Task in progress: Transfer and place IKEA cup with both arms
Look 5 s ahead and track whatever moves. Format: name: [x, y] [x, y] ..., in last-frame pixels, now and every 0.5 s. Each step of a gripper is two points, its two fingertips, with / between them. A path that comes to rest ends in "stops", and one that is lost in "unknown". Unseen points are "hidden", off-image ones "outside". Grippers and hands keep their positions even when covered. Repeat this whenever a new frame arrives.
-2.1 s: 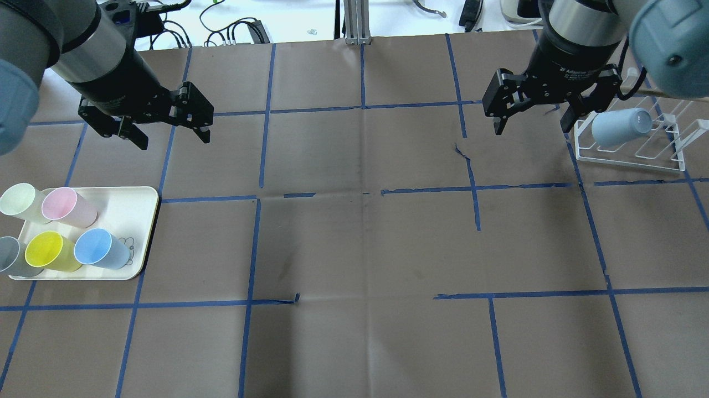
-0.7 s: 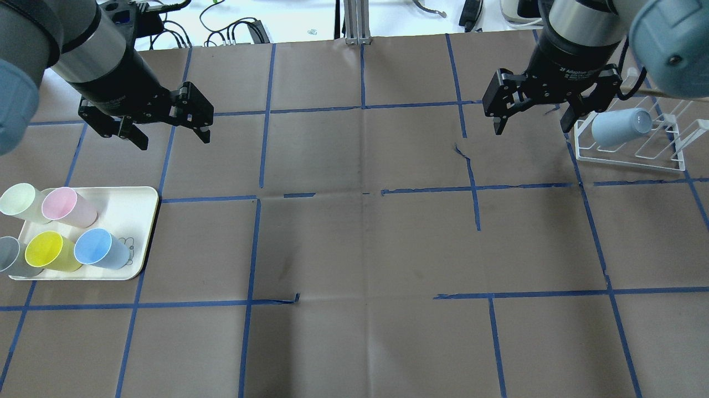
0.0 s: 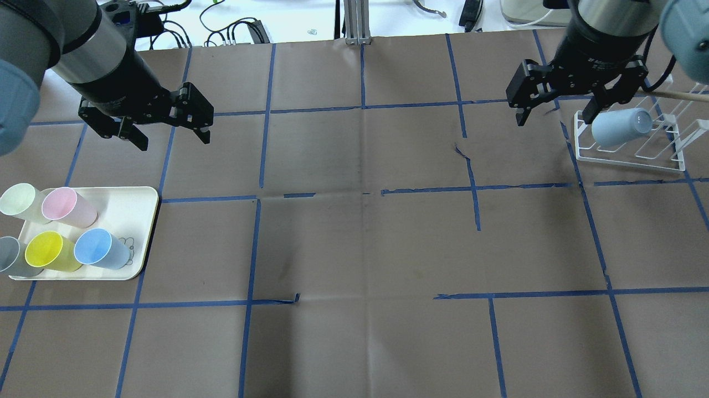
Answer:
robot's right gripper: [524, 121]/[586, 120] [630, 107]/[690, 104] [665, 95]/outside [651, 104]/[697, 95] [631, 118]/[673, 111] [622, 121]/[662, 114] [616, 127]/[655, 120] [612, 132]/[651, 125] [615, 127]/[651, 120] [615, 129]/[650, 122] [614, 131]/[647, 125]

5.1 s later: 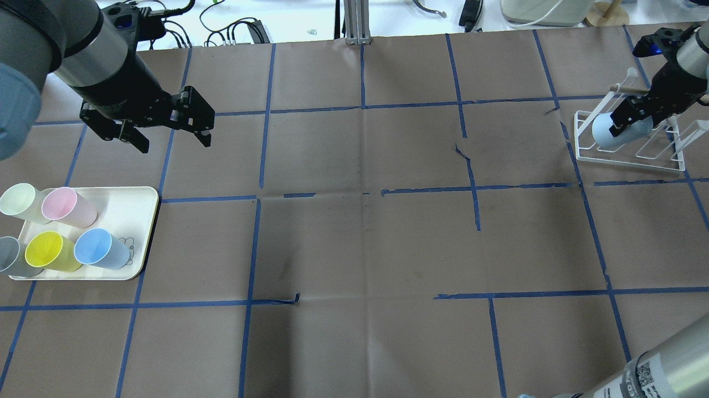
light blue cup: [622, 127] [624, 125] [633, 114] [654, 92] [651, 83] [604, 97] [555, 105] [499, 119] [452, 121] [424, 112] [406, 101]
robot's left gripper: [150, 148]/[206, 142] [150, 147]/[206, 141] [149, 147]/[206, 140] [149, 145]/[205, 140] [149, 146]/[205, 141] [146, 145]/[201, 142] [152, 147]/[200, 137] [195, 154]/[228, 130] [247, 144]/[263, 105] [269, 117]/[275, 68] [300, 116]/[305, 62]
robot's right gripper: [614, 132]/[647, 125] [617, 132]/[644, 126] [626, 120]/[655, 114] [648, 99]/[681, 92] [647, 90]/[682, 82] [600, 103]/[630, 104] [551, 106]/[573, 120] [501, 113]/[518, 136] [451, 120]/[463, 153] [429, 98]/[437, 140] [407, 85]/[415, 131]

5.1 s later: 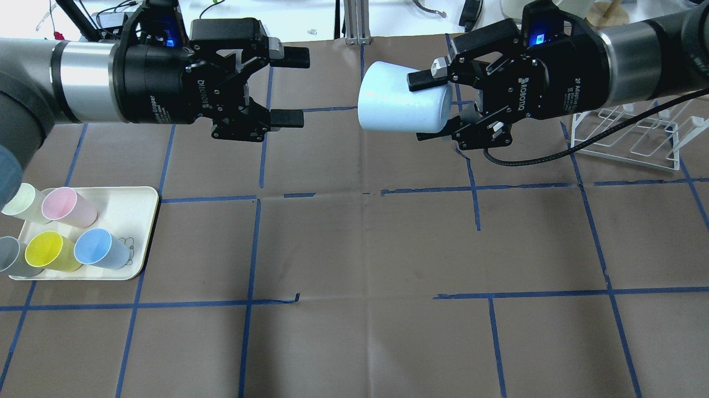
light blue cup: [403, 99] [402, 98] [401, 98] [400, 98] [400, 99] [400, 99] [400, 99] [401, 99] [386, 113] [339, 150] [260, 174]
robot's left gripper: [305, 115]/[310, 60] [324, 96]/[326, 34] [348, 86]/[348, 23] [365, 92]/[369, 40] [376, 83]/[378, 70] [378, 80]/[378, 78] [378, 81]/[379, 79] [378, 80]/[378, 78] [368, 90]/[369, 87] [338, 126]/[340, 124] [261, 164]/[263, 163]
robot's right gripper: [407, 85]/[414, 130] [405, 84]/[413, 129] [403, 85]/[410, 130] [403, 85]/[410, 130] [403, 84]/[410, 130] [403, 81]/[411, 128] [410, 57]/[417, 124] [416, 52]/[422, 120] [443, 42]/[446, 107] [485, 45]/[495, 100] [510, 66]/[542, 107]

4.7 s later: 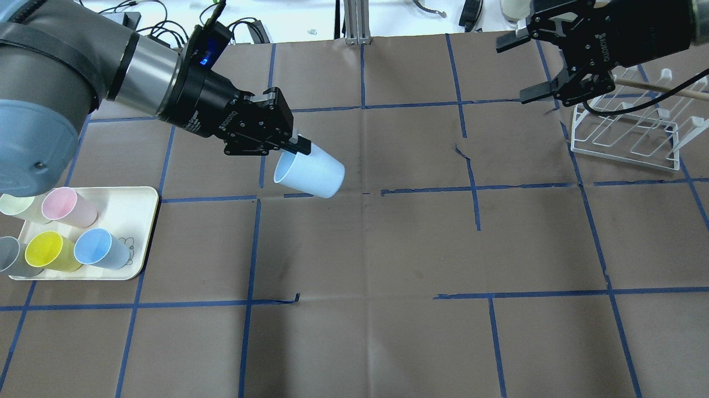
light blue cup: [310, 171] [219, 177] [175, 188] [134, 200] [114, 207] stops
robot's left gripper: [309, 149]/[310, 148] [227, 162]/[229, 162] [153, 163]/[155, 163] [120, 184]/[122, 184] [123, 194]/[124, 194] [116, 197]/[133, 195] [99, 183]/[142, 178] [133, 136]/[182, 134] [161, 117]/[215, 118] [166, 128]/[221, 129] [161, 136]/[217, 137]
robot's right gripper: [496, 49]/[518, 98] [511, 90]/[552, 124] [492, 123]/[548, 142] [490, 130]/[549, 144] [489, 136]/[548, 149] [485, 139]/[543, 152] [483, 148]/[539, 161] [494, 137]/[552, 147] [482, 137]/[545, 145] [481, 135]/[545, 144] [489, 135]/[554, 143]

